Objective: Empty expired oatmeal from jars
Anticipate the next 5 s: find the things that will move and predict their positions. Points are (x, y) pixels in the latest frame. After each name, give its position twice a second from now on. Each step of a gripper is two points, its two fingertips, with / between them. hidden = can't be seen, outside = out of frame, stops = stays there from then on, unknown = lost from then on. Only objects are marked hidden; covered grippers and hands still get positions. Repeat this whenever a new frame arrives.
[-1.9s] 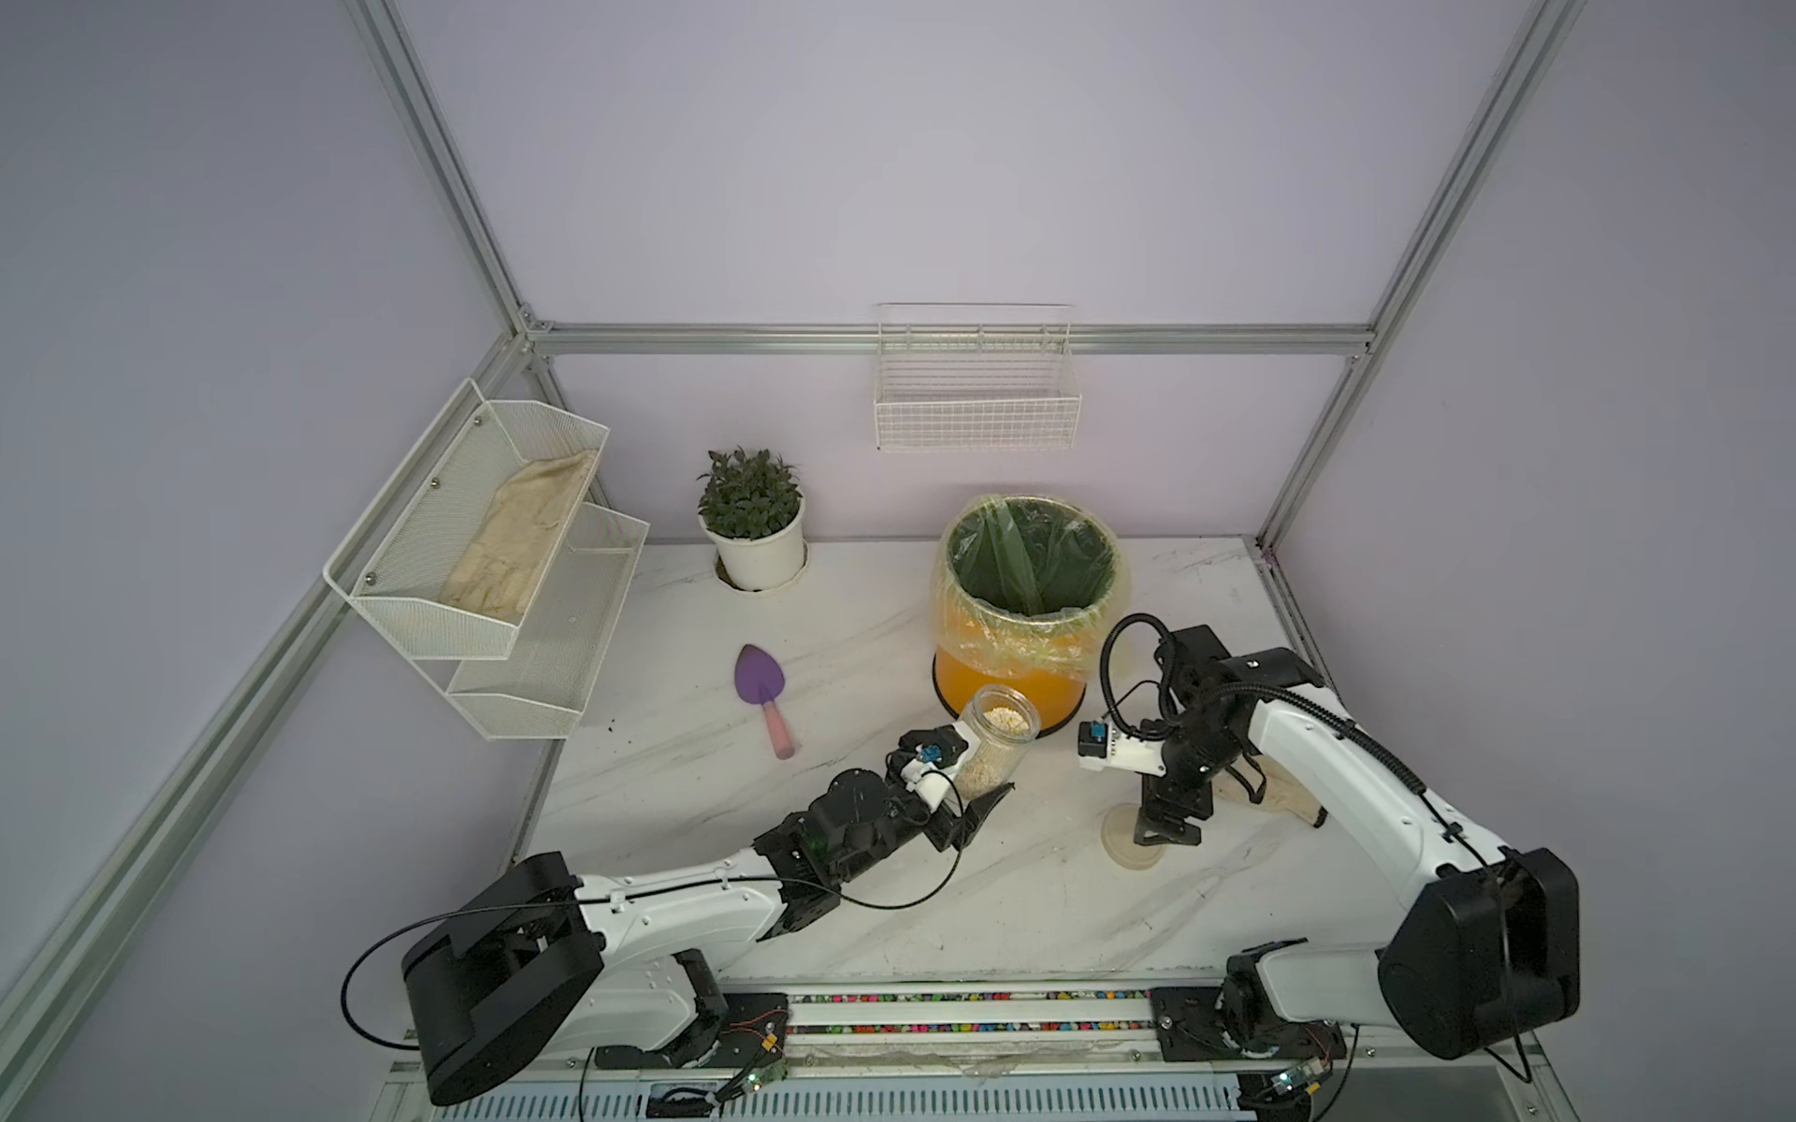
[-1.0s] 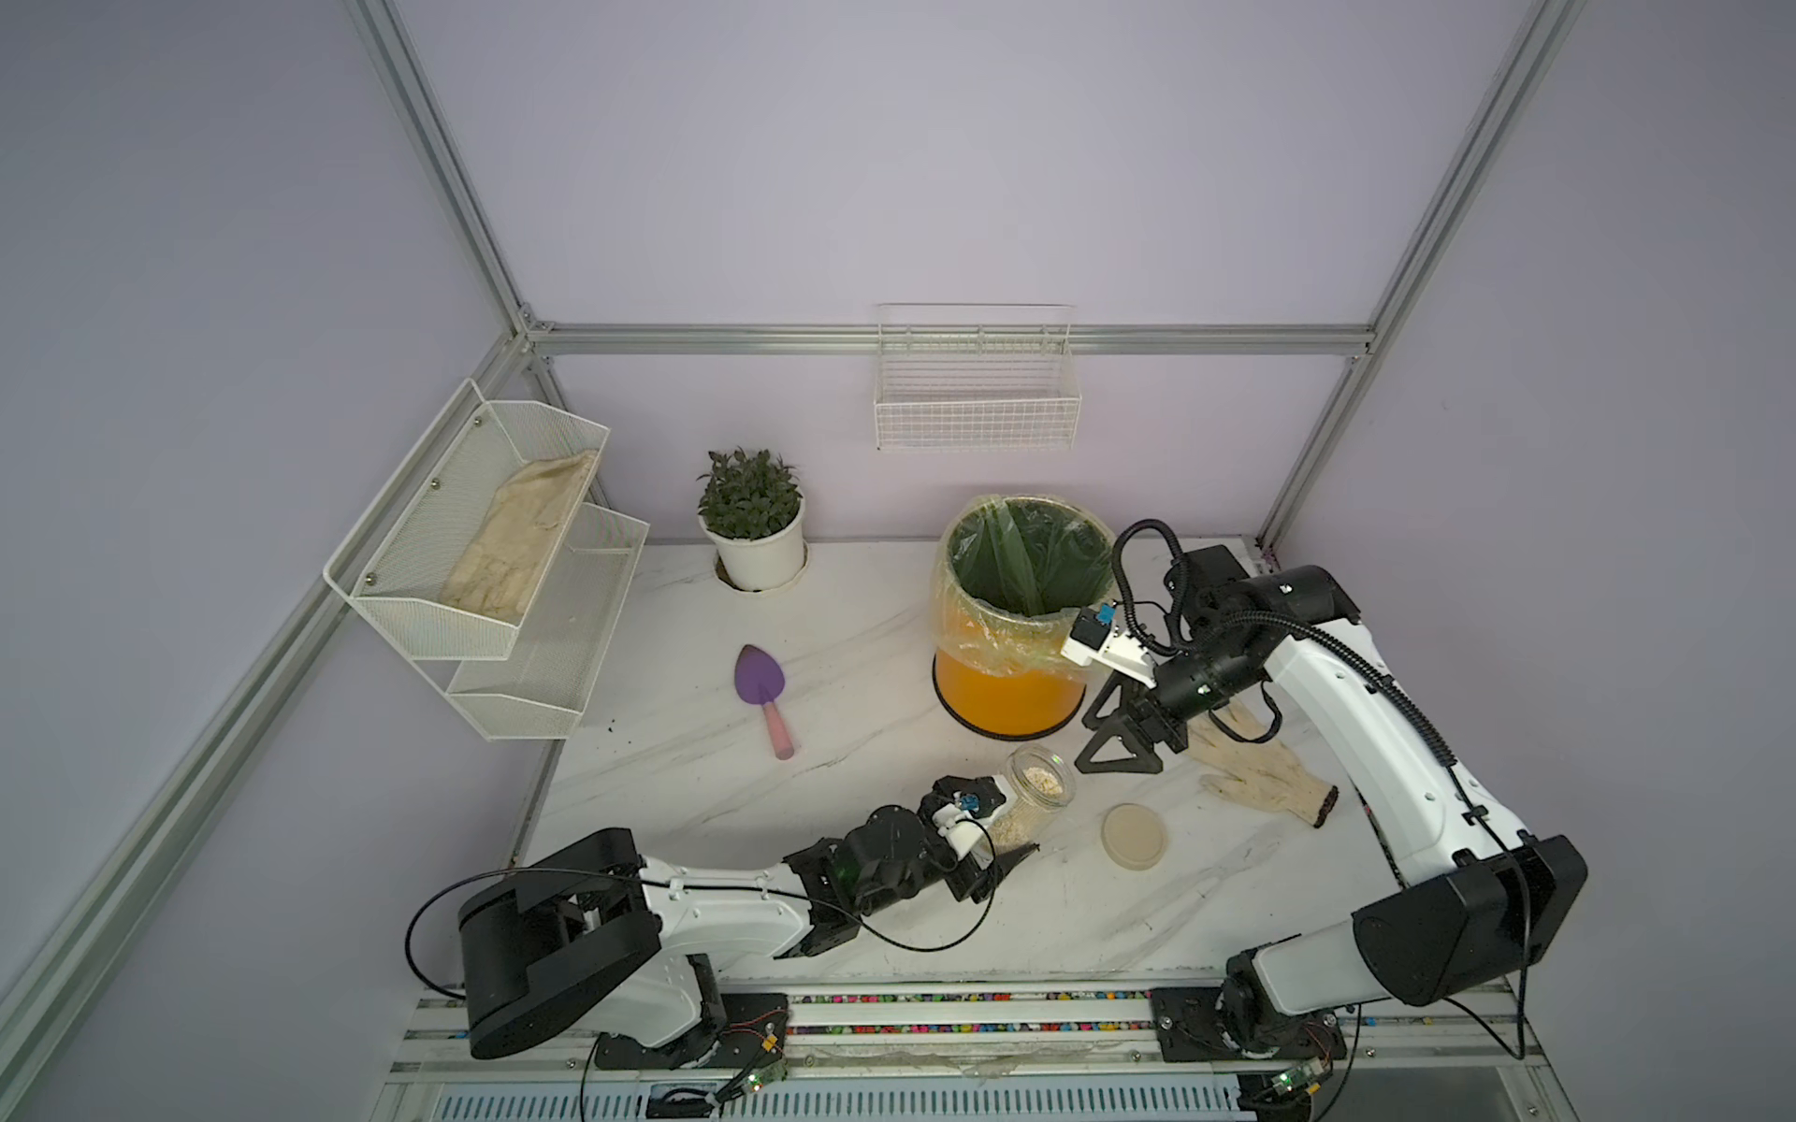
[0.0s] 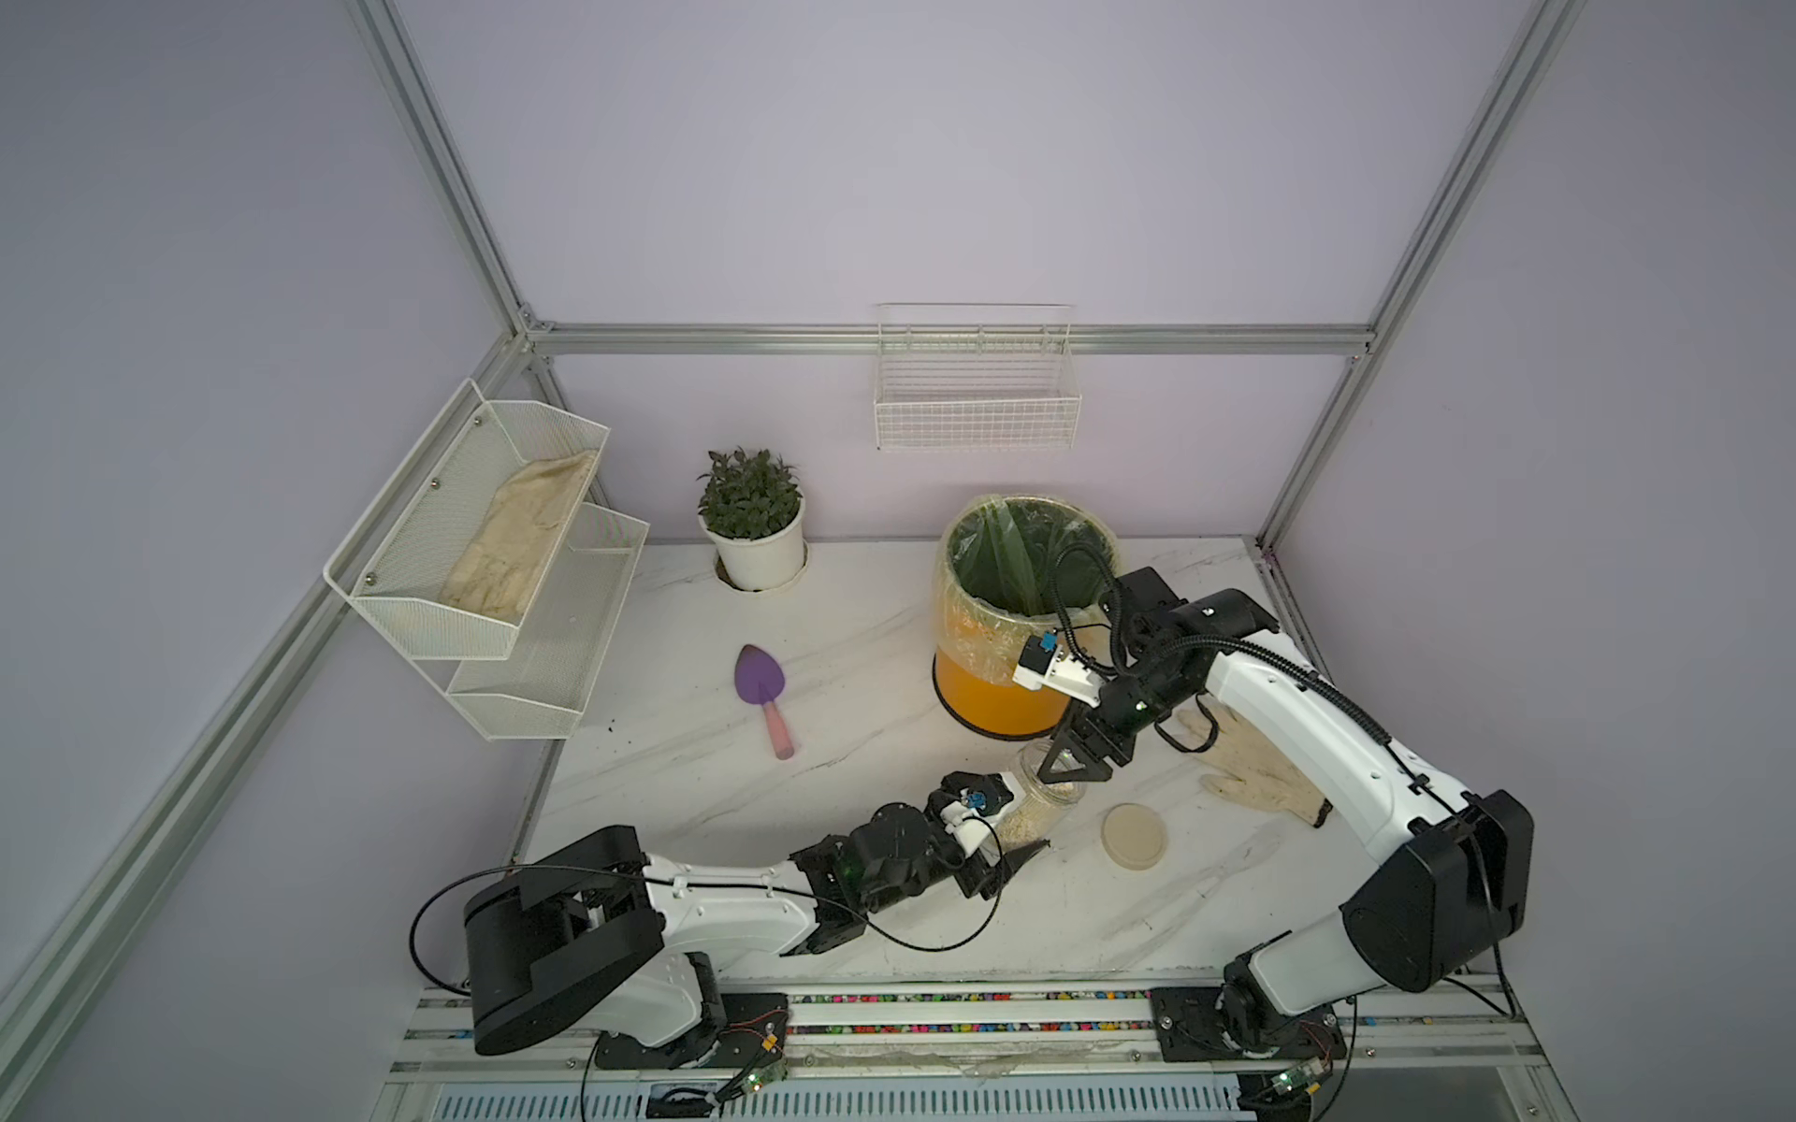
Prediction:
robot's left gripper: (1007, 782)/(1044, 840) (1011, 782)/(1048, 837) (1023, 780)/(1063, 832) (1012, 762)/(1065, 821) (1003, 770)/(1056, 828) (997, 765)/(1053, 822) (977, 768)/(1036, 822) (988, 748)/(1054, 797) (972, 754)/(1039, 801) (961, 747)/(1029, 793) (952, 746)/(1020, 789)
robot's right gripper: (1041, 778)/(1052, 747) (1044, 772)/(1046, 764) (1053, 767)/(1056, 759) (1048, 764)/(1053, 758) (1043, 774)/(1047, 769) (1046, 769)/(1051, 763) (1065, 774)/(1070, 767) (1070, 765)/(1074, 758) (1053, 774)/(1060, 760) (1023, 777)/(1053, 728) (1030, 760)/(1069, 699)

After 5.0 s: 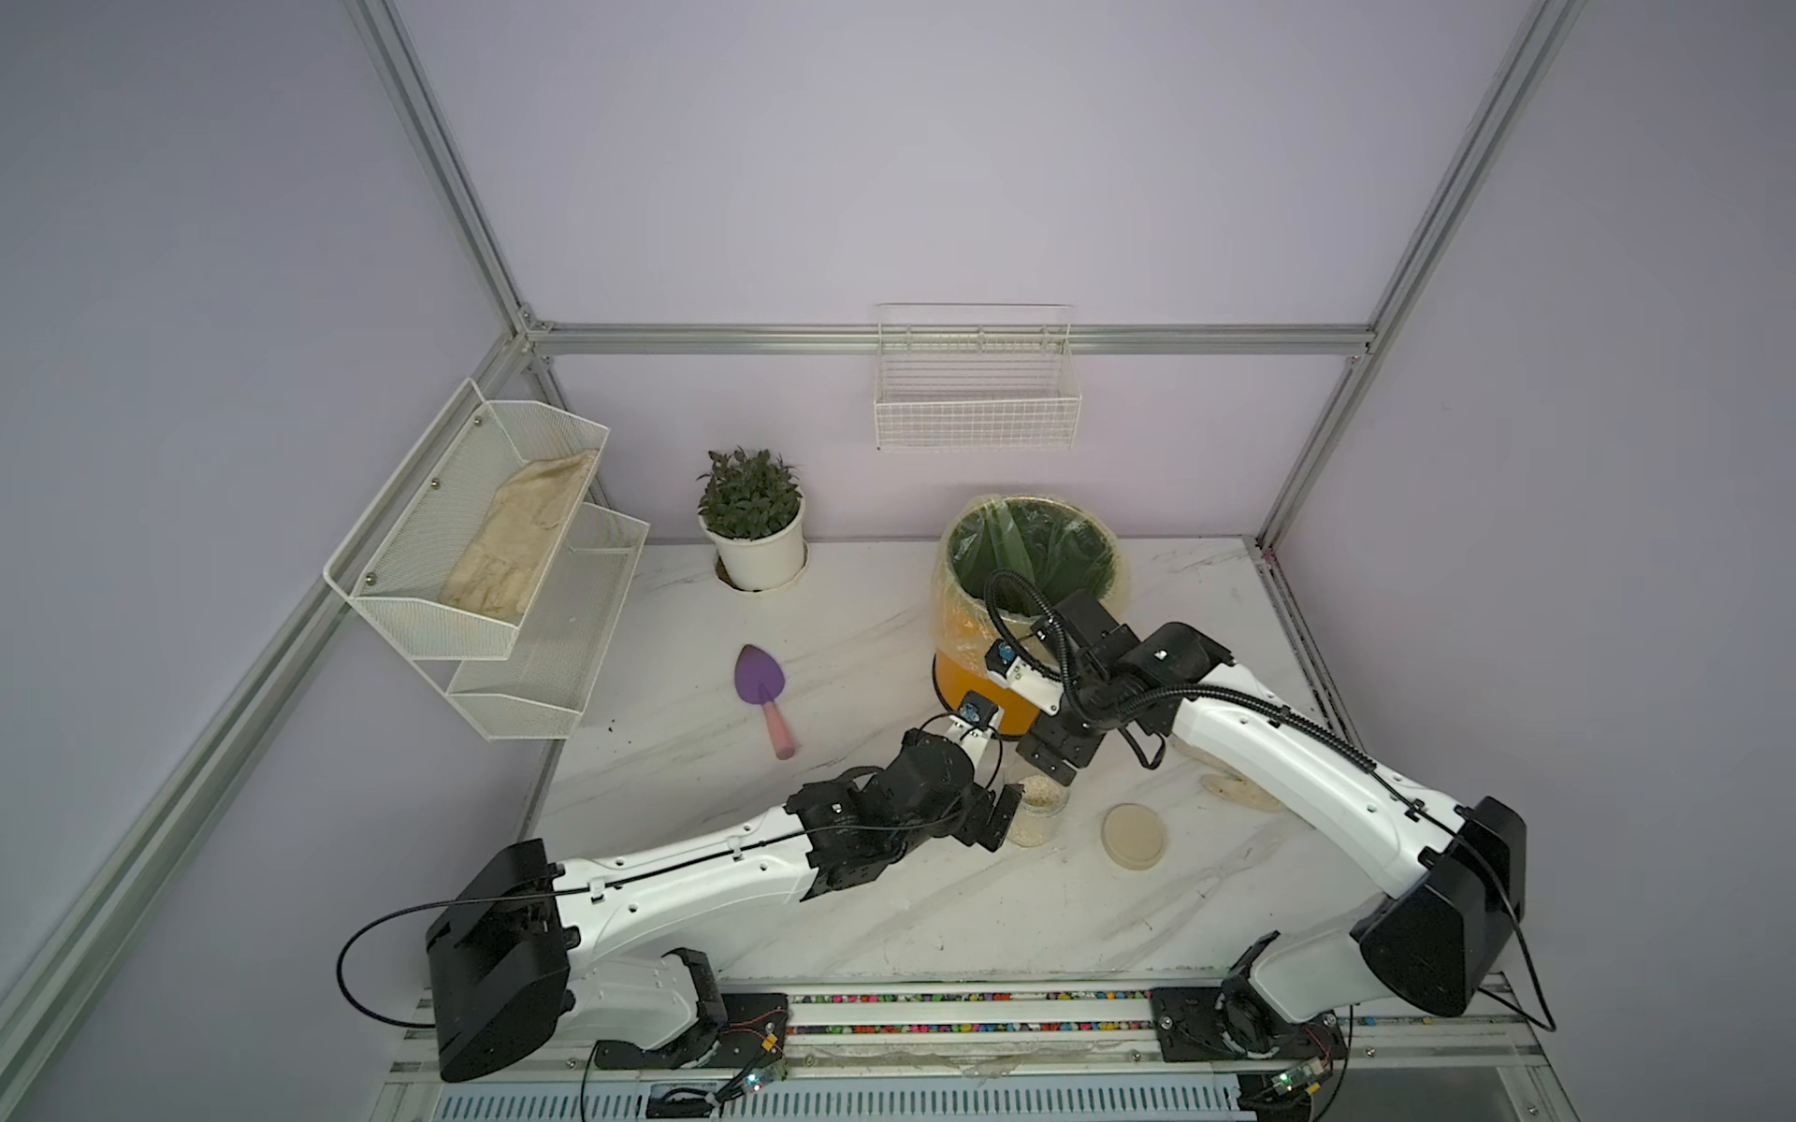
clear glass jar: (1030, 802) (1030, 802) (1030, 802) (1030, 802) (1039, 802) (1045, 800) (1061, 793) stops
robot's left gripper: (952, 745)/(1020, 788) (981, 724)/(1048, 763) (991, 747)/(1042, 781) (1004, 760)/(1037, 783) (1007, 775)/(1014, 780) (1016, 775)/(1023, 779) (1032, 763)/(1039, 767) (1038, 763)/(1044, 766) (1035, 756)/(1041, 759) (1036, 756)/(1042, 759) (1025, 730)/(1071, 755)
robot's right gripper: (1032, 758)/(1071, 697) (1098, 768)/(1138, 708) (1088, 840)/(1111, 772) (1075, 852)/(1092, 784) (1070, 851)/(1086, 783) (1067, 840)/(1082, 770) (1061, 828)/(1075, 758) stops

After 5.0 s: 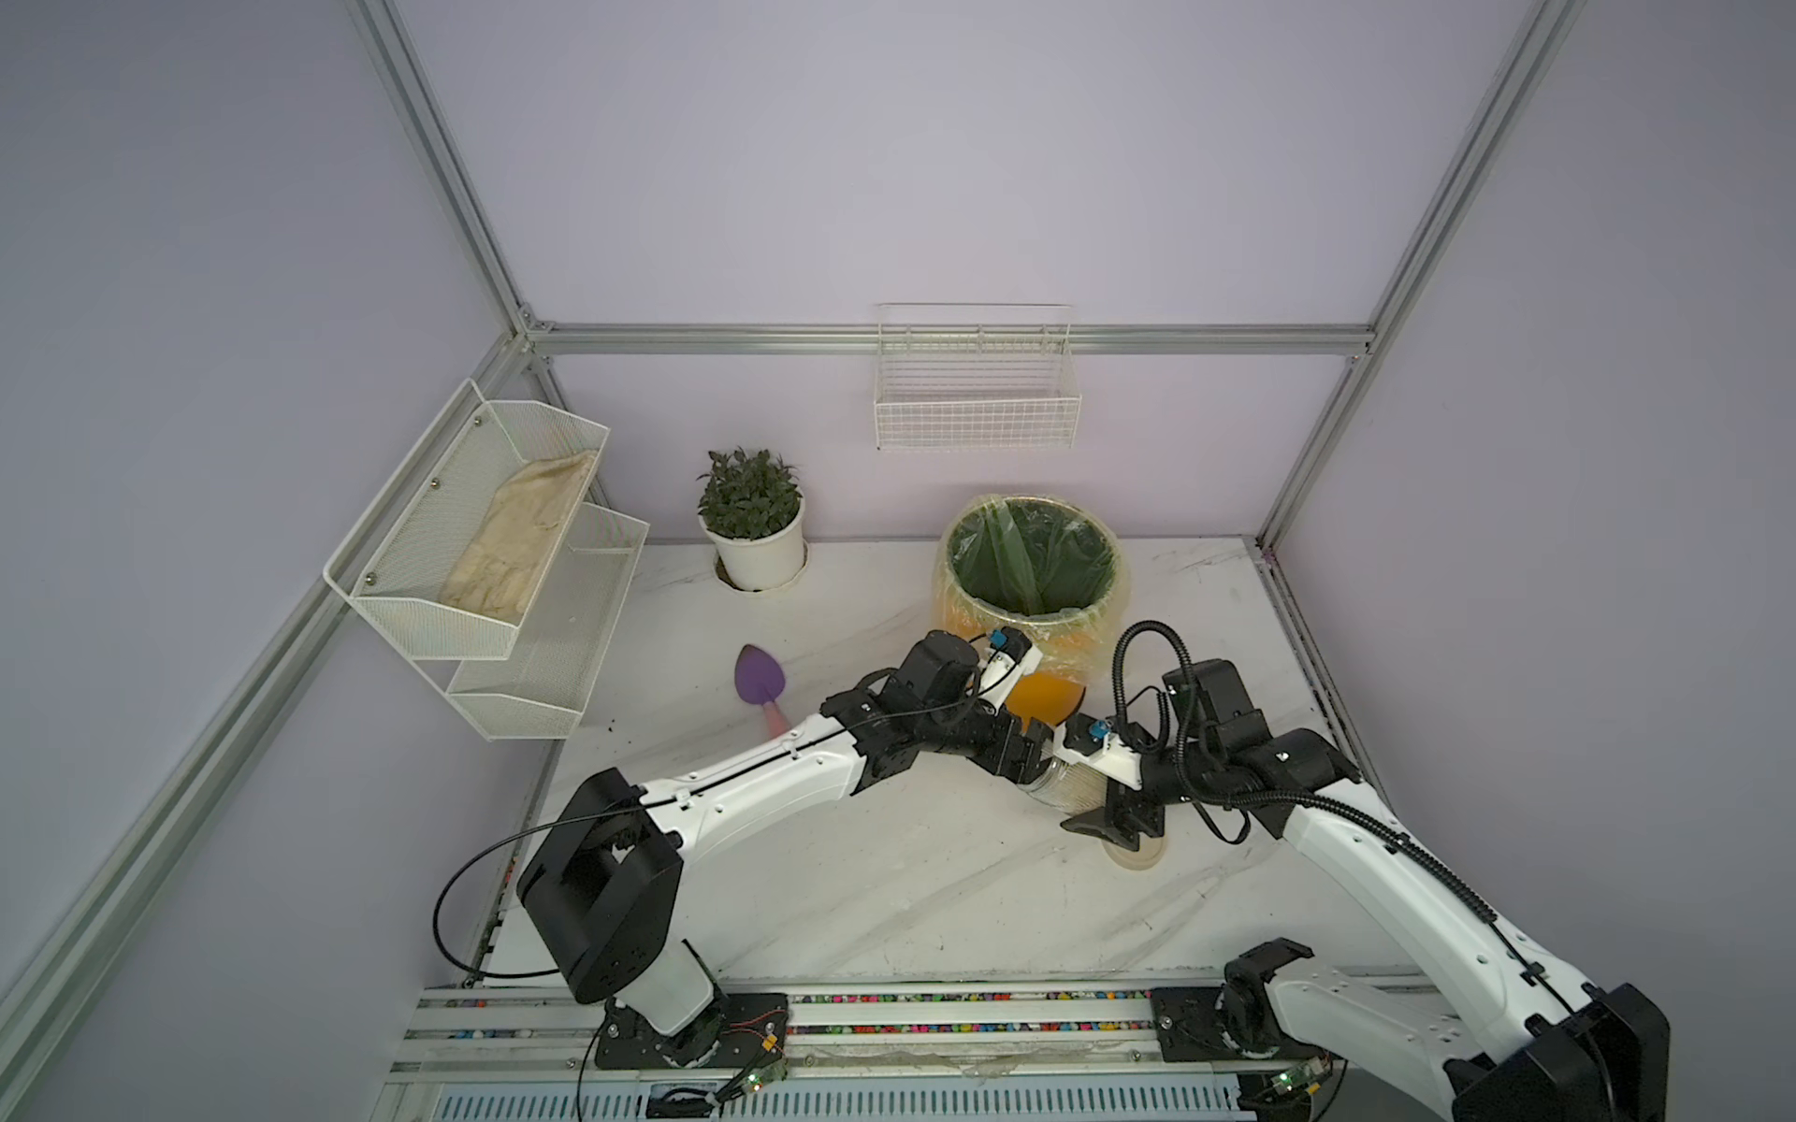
clear glass jar: (1064, 783) (1075, 749) (1073, 642) (1070, 546) (1076, 531) (1082, 535) (1059, 533) stops
robot's left gripper: (1025, 730)/(1071, 755) (1001, 672)/(1063, 705) (941, 613)/(1012, 636) (928, 577)/(1000, 597) (925, 550)/(993, 561) (923, 544)/(991, 552) (905, 574)/(972, 582) (889, 593)/(957, 600) stops
robot's right gripper: (1064, 822)/(1072, 757) (1068, 788)/(1084, 723) (1069, 673)/(1100, 612) (1076, 578)/(1107, 517) (1097, 561)/(1114, 494) (1117, 557)/(1119, 491) (1095, 536)/(1076, 475) (1105, 530)/(1080, 474) (1117, 536)/(1086, 484) (1111, 544)/(1081, 493) (1102, 551)/(1068, 501)

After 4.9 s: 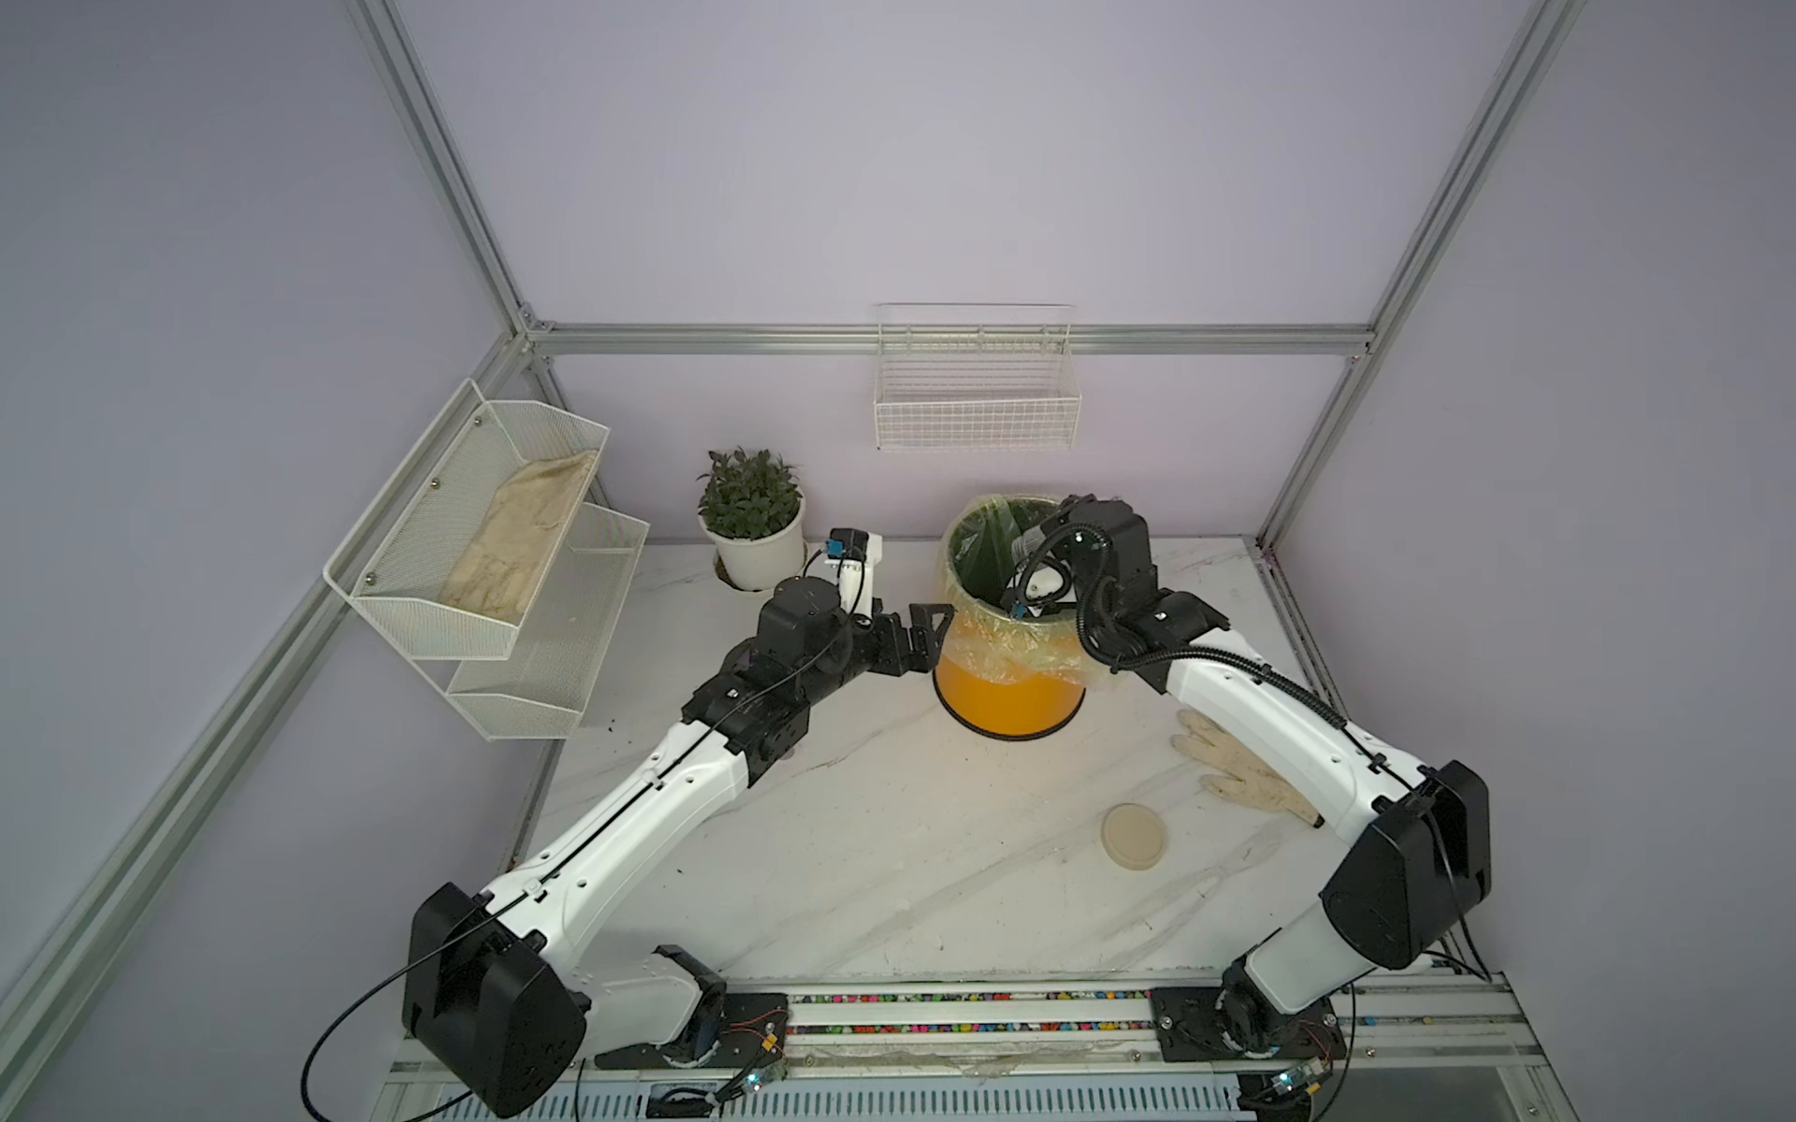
clear glass jar: (1058, 530) (1097, 530) (1092, 511) (1076, 512) (1080, 506) (1084, 503) (1073, 506) (1081, 523) (1077, 636) (1038, 746) (996, 766)
robot's left gripper: (884, 604)/(951, 611) (881, 600)/(948, 608) (875, 604)/(942, 612) (872, 607)/(939, 616) (868, 610)/(935, 618) (866, 611)/(934, 620) (859, 616)/(928, 623) (856, 619)/(925, 626) (869, 623)/(935, 636) (898, 664)/(953, 685) (920, 715)/(968, 733)
robot's right gripper: (1105, 550)/(1072, 500) (1111, 547)/(1072, 497) (1106, 535)/(1063, 485) (1099, 545)/(1054, 497) (1102, 529)/(1055, 480) (1104, 536)/(1066, 480) (1109, 556)/(1085, 494) (1120, 546)/(1130, 473) (1095, 674)/(1115, 594) (1050, 802)/(1048, 730) (1007, 814)/(1003, 748)

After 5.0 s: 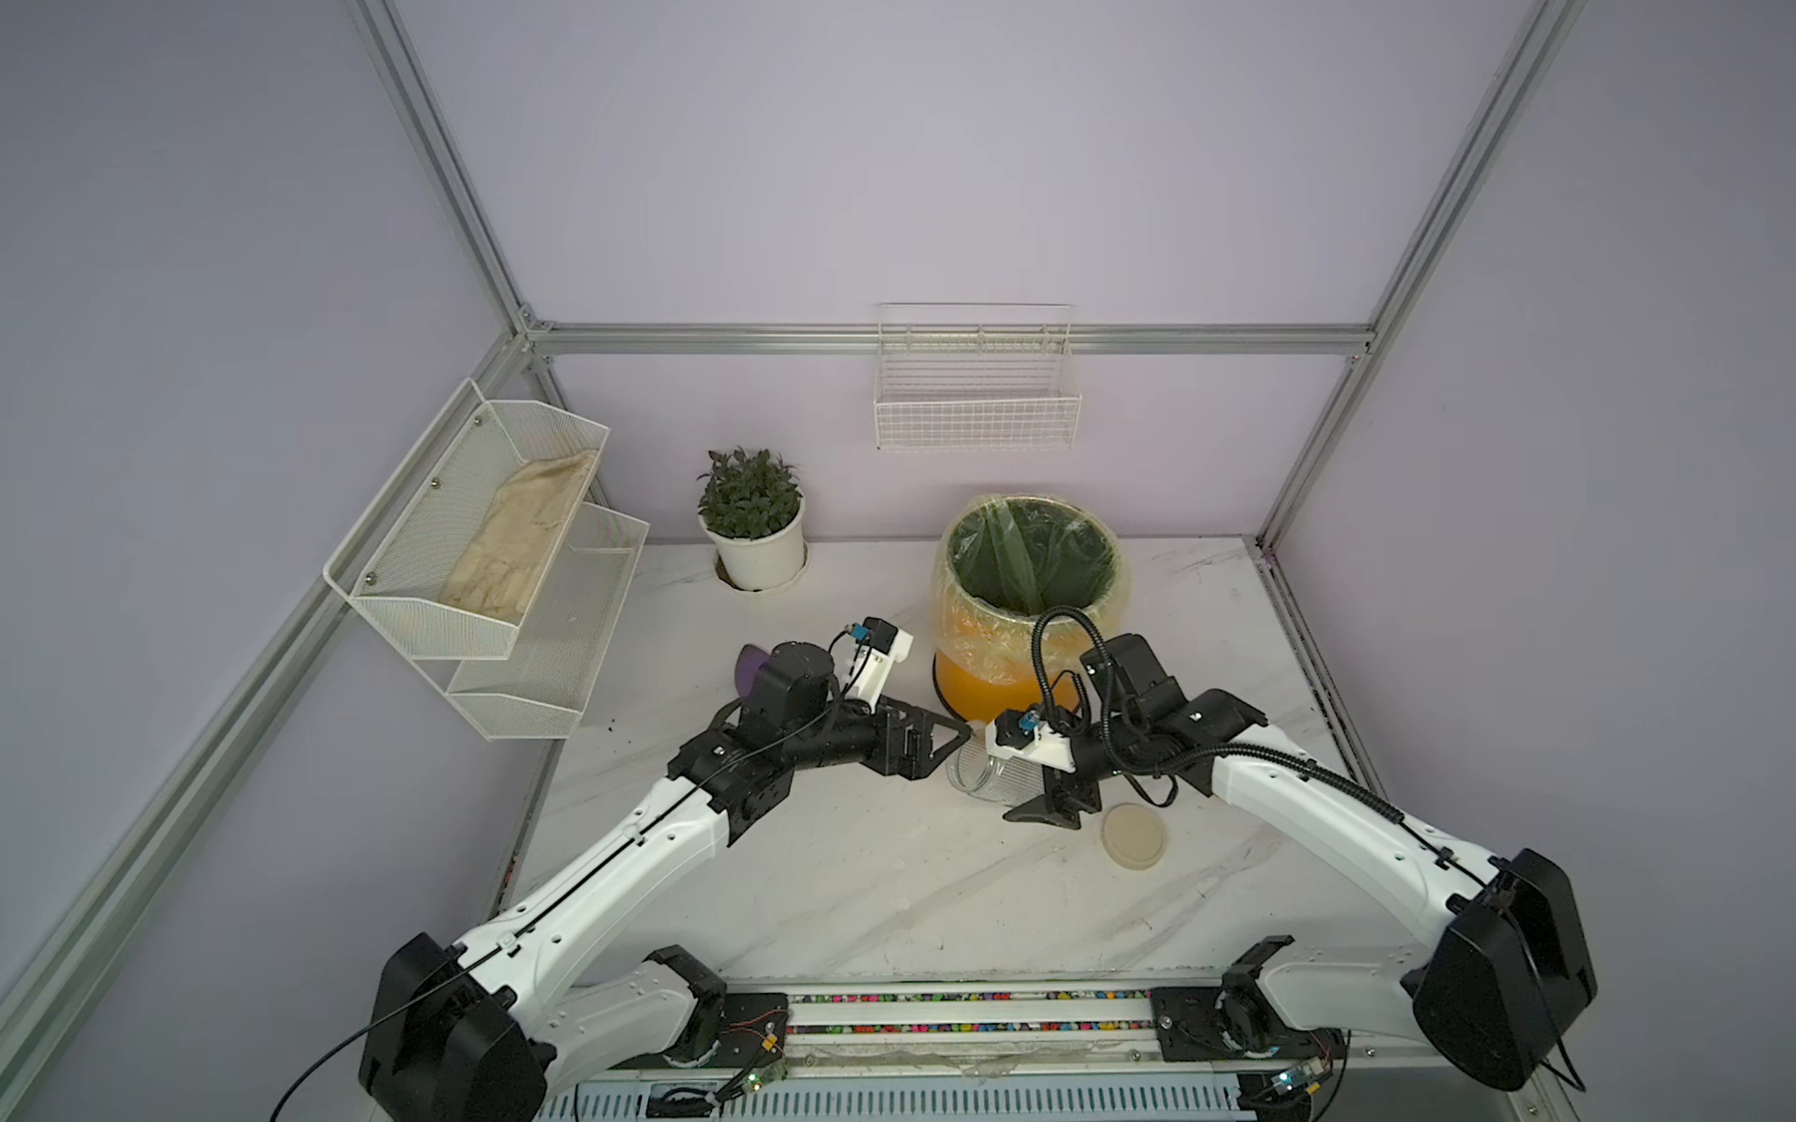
clear glass jar: (996, 766) (979, 766) (967, 776) (964, 776) (969, 767) (948, 774) (943, 783) (940, 788) (956, 791) (971, 794) (971, 794)
robot's left gripper: (920, 715)/(968, 733) (946, 747)/(974, 757) (953, 770)/(960, 772) (946, 769)/(953, 771) (940, 749)/(948, 751) (918, 766)/(926, 768) (914, 766)/(922, 770) (908, 761)/(928, 775) (893, 738)/(956, 781) (884, 704)/(955, 743) (765, 688)/(850, 704)
robot's right gripper: (1007, 814)/(1003, 748) (988, 807)/(985, 743) (978, 823)/(974, 760) (974, 824)/(972, 754) (998, 808)/(1008, 733) (1069, 770)/(1102, 705) (1109, 738)/(1160, 691) (1121, 728)/(1175, 691) (1119, 729)/(1173, 693) (1118, 730)/(1172, 695) (1127, 706)/(1187, 683)

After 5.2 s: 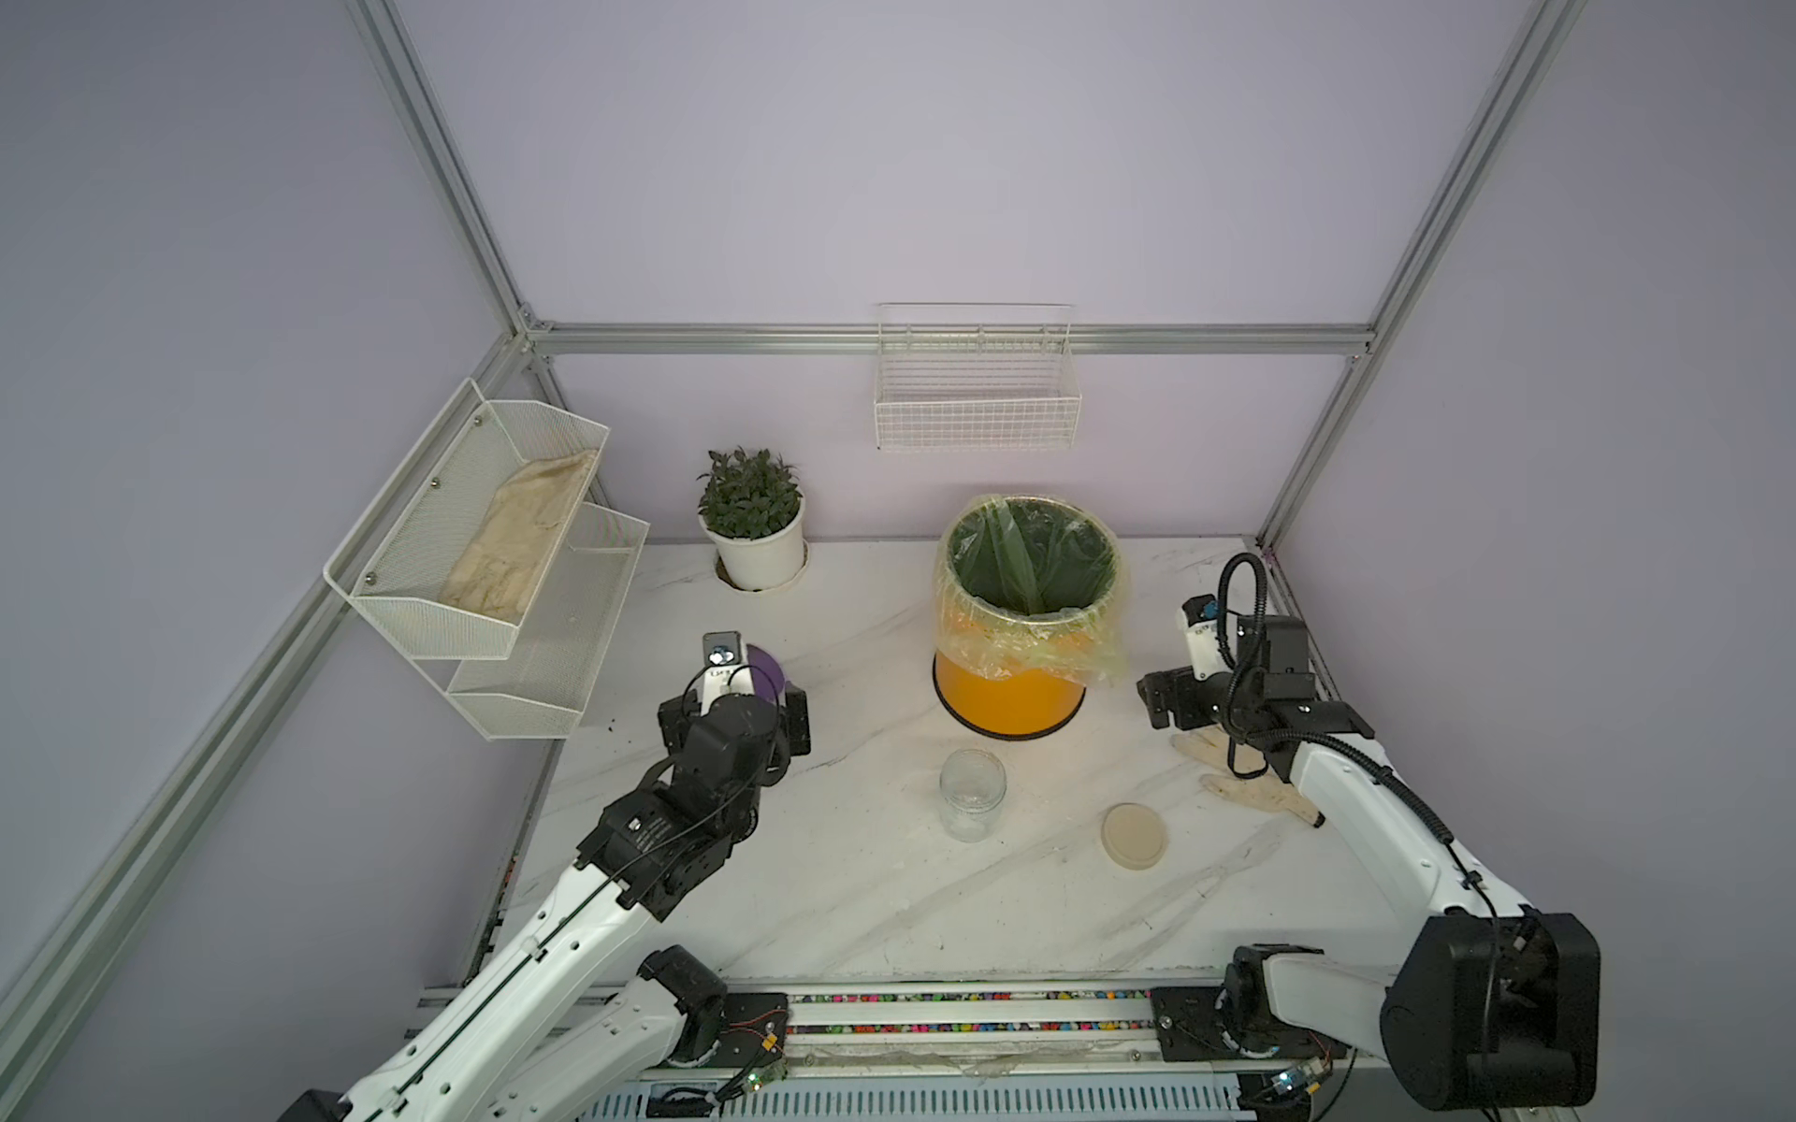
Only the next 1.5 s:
robot's left gripper: (702, 693)/(789, 687) (667, 713)/(746, 696) (657, 723)/(730, 706) (677, 700)/(749, 692)

